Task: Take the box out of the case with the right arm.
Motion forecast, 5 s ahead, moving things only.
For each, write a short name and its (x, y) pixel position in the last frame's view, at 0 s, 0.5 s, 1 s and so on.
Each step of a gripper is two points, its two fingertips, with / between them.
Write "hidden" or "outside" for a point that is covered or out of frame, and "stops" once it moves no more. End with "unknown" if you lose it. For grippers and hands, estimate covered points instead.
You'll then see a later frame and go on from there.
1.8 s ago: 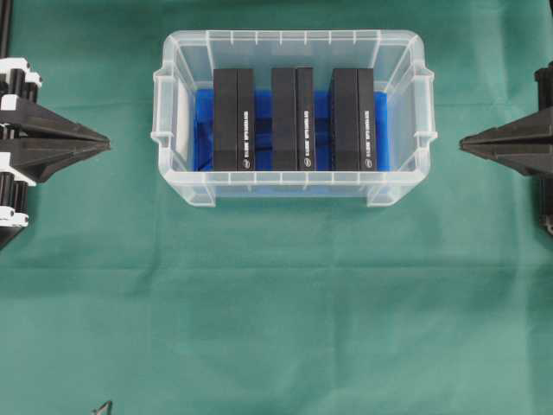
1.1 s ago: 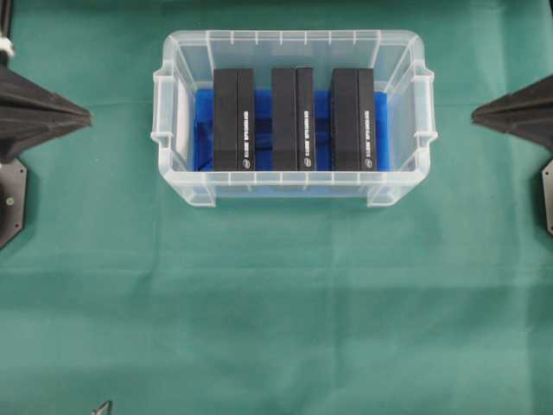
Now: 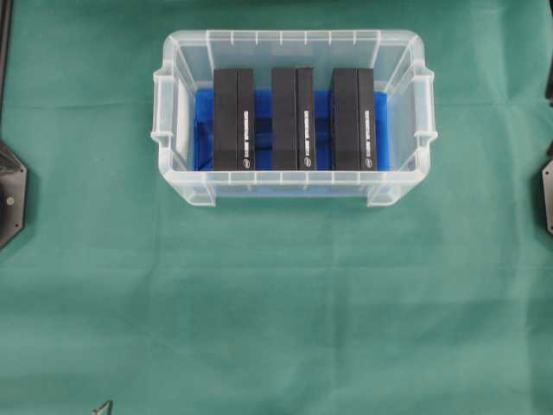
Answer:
robot's right gripper: outside outside outside outside (546, 86)/(550, 86) (511, 84)/outside (511, 82)/outside (485, 79)/outside (363, 73)/(432, 73) (272, 86)/(341, 87) (254, 92)/(322, 91)

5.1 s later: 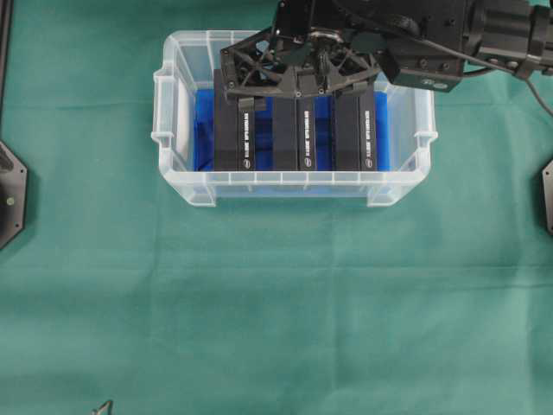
black box: (292, 122) (292, 122) (292, 122) (292, 122) (292, 122) (292, 122) (292, 122) (292, 122) (291, 110) (301, 89) (307, 78)
robot's right gripper: (253, 93)/(321, 91) (254, 93)/(322, 90) (254, 92)/(322, 89) (260, 99)/(326, 95) (260, 110)/(322, 106) (260, 129)/(319, 125) (265, 134)/(313, 132) (269, 133)/(311, 133) (264, 116)/(309, 115) (270, 81)/(322, 81) (277, 71)/(333, 70)

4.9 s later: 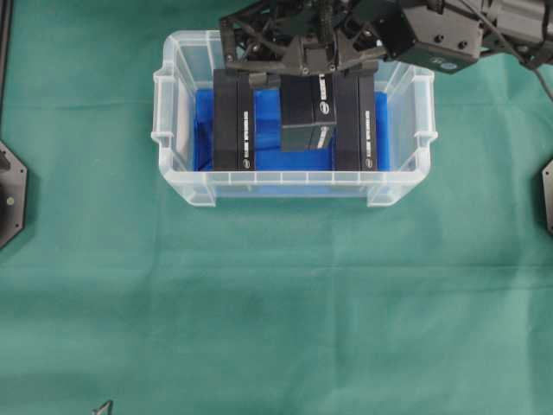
black box: (307, 79) (307, 77) (309, 79) (310, 80) (310, 81) (309, 99) (308, 168) (313, 210) (316, 244) (311, 249) (304, 265)
robot's right gripper: (277, 72)/(332, 72) (278, 69)/(333, 70) (278, 67)/(333, 68) (278, 67)/(334, 68) (278, 67)/(333, 67) (276, 79)/(332, 79) (277, 161)/(335, 161) (287, 241)/(345, 242) (289, 241)/(348, 242) (285, 245)/(342, 246) (279, 258)/(329, 260)

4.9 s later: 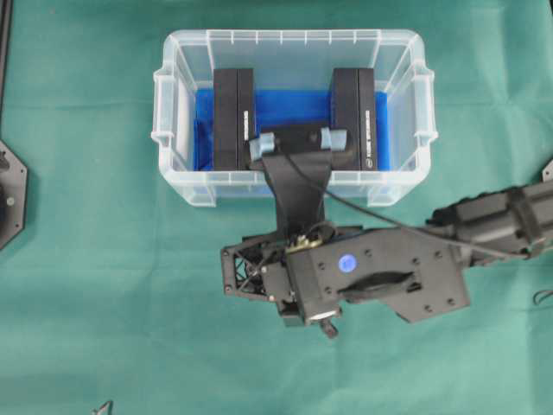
black box: (304, 263) (304, 273) (304, 284) (304, 288) stops
robot's right gripper: (279, 255)/(331, 256) (284, 276)/(329, 280) (283, 283)/(327, 286) (273, 283)/(334, 288) (276, 282)/(336, 287) (285, 263)/(353, 267) (306, 262)/(375, 265) (407, 251)/(478, 254) (480, 239)/(549, 241) (481, 173)/(549, 174) (486, 113)/outside

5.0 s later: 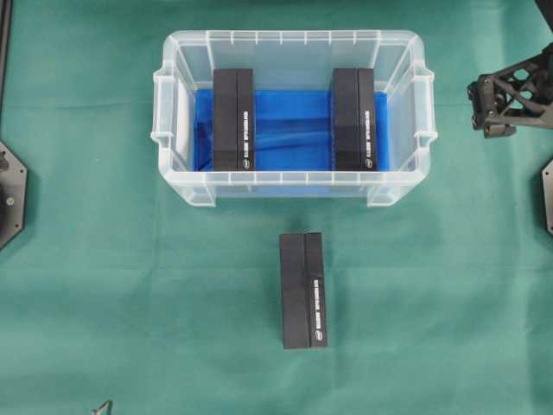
robot's right gripper: (486, 114)/outside (486, 110)/(551, 110) (486, 111)/outside (479, 111)/(545, 112) (411, 106)/(477, 106) (301, 103)/(367, 102) (208, 106)/(273, 103) (193, 107)/(258, 100) stops

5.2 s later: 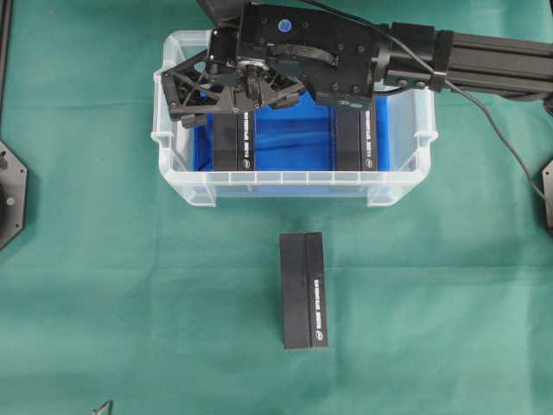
black box: (234, 122) (234, 122) (234, 122) (234, 122) (234, 122) (236, 121) (234, 118) (230, 109) (235, 94) stops
robot's right gripper: (194, 105)/(258, 100) (193, 106)/(258, 100) (200, 115)/(262, 109) (203, 124)/(263, 121) (204, 128)/(262, 126) (211, 131)/(255, 131) (207, 127)/(250, 127) (202, 105)/(249, 106) (205, 80)/(259, 81) stops

